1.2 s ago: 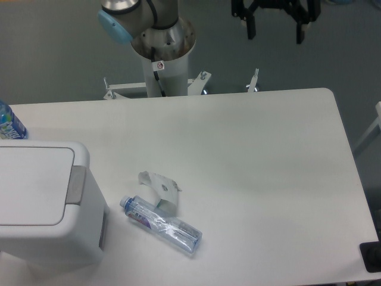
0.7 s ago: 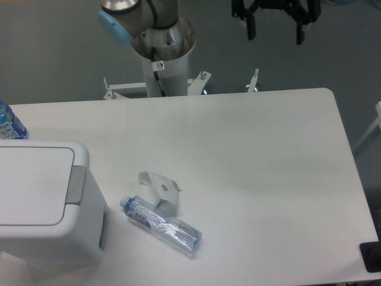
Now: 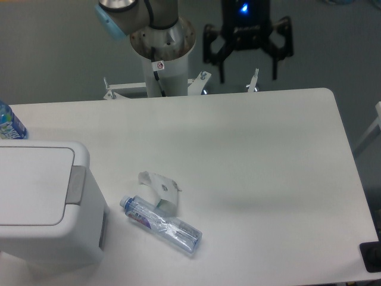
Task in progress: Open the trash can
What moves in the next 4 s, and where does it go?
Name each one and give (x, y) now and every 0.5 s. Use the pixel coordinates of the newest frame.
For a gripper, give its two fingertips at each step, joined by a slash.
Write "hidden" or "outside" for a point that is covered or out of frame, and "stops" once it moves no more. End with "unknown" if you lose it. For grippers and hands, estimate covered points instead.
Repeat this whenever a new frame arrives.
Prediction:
gripper: (272, 77)/(225, 80) (218, 134)/(170, 141) (162, 173)/(112, 179) (139, 177)/(89, 180) (130, 183)/(81, 185) (129, 187)/(81, 189) stops

